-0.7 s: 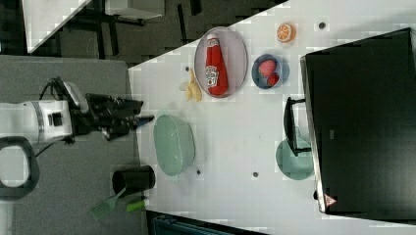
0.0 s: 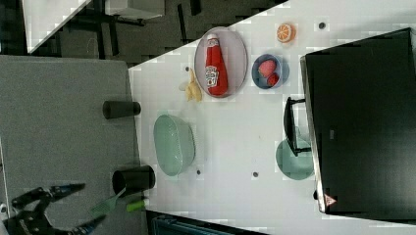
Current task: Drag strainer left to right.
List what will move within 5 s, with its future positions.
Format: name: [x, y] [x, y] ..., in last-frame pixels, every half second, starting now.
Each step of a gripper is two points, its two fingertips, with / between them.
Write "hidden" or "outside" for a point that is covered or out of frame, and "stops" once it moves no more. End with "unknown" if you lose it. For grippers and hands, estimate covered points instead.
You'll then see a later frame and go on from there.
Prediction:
green oval strainer: [174, 145] [174, 145] [174, 145] [174, 145] [174, 145] [177, 144] [181, 144] [187, 142] [202, 141] [217, 140] [228, 138]
black robot gripper: [85, 186]/[106, 216] [114, 169]/[130, 195] [144, 153]/[154, 174] [162, 144]/[169, 166] [176, 137]/[180, 162] [181, 134]/[185, 160] [185, 132]/[189, 158] [193, 128]/[195, 156] [208, 126]/[211, 154] [224, 123]/[228, 152] [237, 120]/[240, 151]

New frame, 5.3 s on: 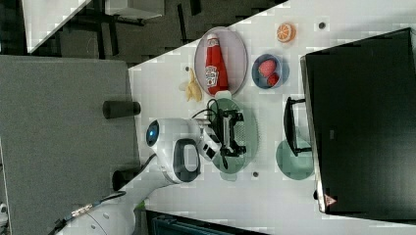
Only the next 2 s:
green oval strainer: [234, 136] [244, 137] [252, 138] stops
black robot gripper: [244, 118]/[246, 150] [256, 118]/[259, 151] [258, 117]/[263, 150] [233, 113]/[244, 141] [215, 110]/[231, 135]

